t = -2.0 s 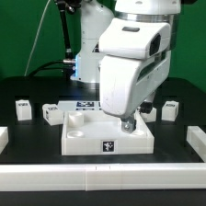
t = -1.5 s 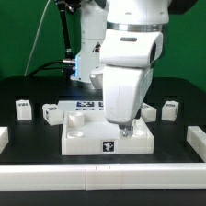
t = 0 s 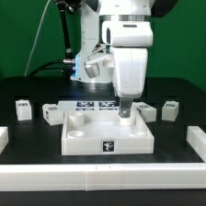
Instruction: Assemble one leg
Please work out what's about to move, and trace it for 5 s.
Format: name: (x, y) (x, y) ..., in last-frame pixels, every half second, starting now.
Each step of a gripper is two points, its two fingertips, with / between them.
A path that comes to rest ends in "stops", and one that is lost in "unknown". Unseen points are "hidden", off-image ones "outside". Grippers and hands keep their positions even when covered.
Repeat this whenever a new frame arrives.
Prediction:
white square tabletop: (107, 133) (107, 133) (107, 133) (107, 133) (107, 133) (105, 133) (102, 132) (107, 135) (120, 139) (133, 142) (146, 144)
gripper: (124, 116)/(119, 106) (124, 115)/(119, 106) (119, 108)/(115, 100) (111, 116)/(108, 108) (108, 124)/(106, 115) (107, 120)/(107, 118) (107, 120)/(107, 119) (108, 120)/(108, 119) (119, 126)/(118, 125) (120, 126)/(119, 125) (138, 130)/(138, 129)

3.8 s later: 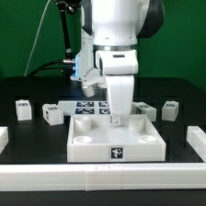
white square tabletop: (115, 138) (128, 141) (141, 143) (152, 145) (155, 146) (157, 146) stops
gripper: (114, 123)/(114, 122) (119, 126)/(118, 125) (133, 129)/(132, 128) (146, 132)/(146, 131) (153, 134)/(152, 132) (154, 138)/(150, 129) (155, 140)/(148, 127) (157, 113)/(153, 104) (153, 109)/(154, 100) (138, 107)/(160, 101) (140, 106)/(169, 103)

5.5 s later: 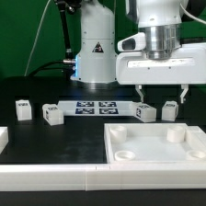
white table leg: (170, 111) (170, 111) (170, 111) (170, 111) (170, 111) (170, 111) (170, 111) (171, 105) (173, 97) (174, 90) (173, 89)
gripper: (147, 104)/(177, 104) (153, 103)/(181, 104) (148, 101)/(177, 103) (152, 98)/(180, 100) (153, 101)/(181, 104) (161, 105)/(189, 108) (159, 107)/(186, 110) (167, 108)/(179, 109) (167, 107)/(179, 109) (169, 83)/(182, 83) (169, 88)/(182, 89)

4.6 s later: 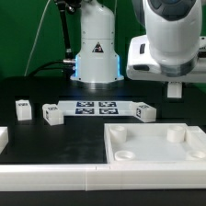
white table leg: (175, 88) (173, 90) (171, 89) (169, 87) (167, 85) (172, 88) (178, 91) (180, 96) (191, 113) (196, 126) (198, 126)
gripper: (169, 85)/(182, 85) (166, 90)/(179, 90) (167, 89)/(181, 88) (168, 90)/(183, 88) (158, 82)/(173, 80) (162, 85)/(178, 84) (168, 88)/(184, 86) (168, 92)/(185, 90) (178, 107)/(196, 105) (188, 123)/(204, 121) (187, 116)/(204, 114)

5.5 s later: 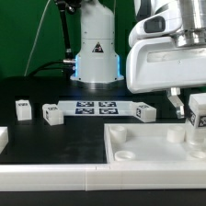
white table leg: (199, 121) (200, 128) (200, 133) (199, 132) (199, 131) stops
gripper: (188, 117)/outside (190, 123)/outside (190, 129)/outside (188, 128)/outside (180, 129)/outside (176, 130)/outside (178, 119)/outside (178, 124)/outside (175, 124)/outside (186, 123)/(204, 120) (190, 120)/outside

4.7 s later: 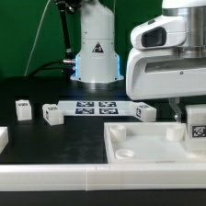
gripper: (187, 122)/outside (192, 120)/outside (194, 119)/outside (180, 119)/outside (176, 126)/outside (179, 129)/outside (189, 127)/outside (192, 127)/outside (194, 125)/outside (201, 124)/outside (192, 122)/outside

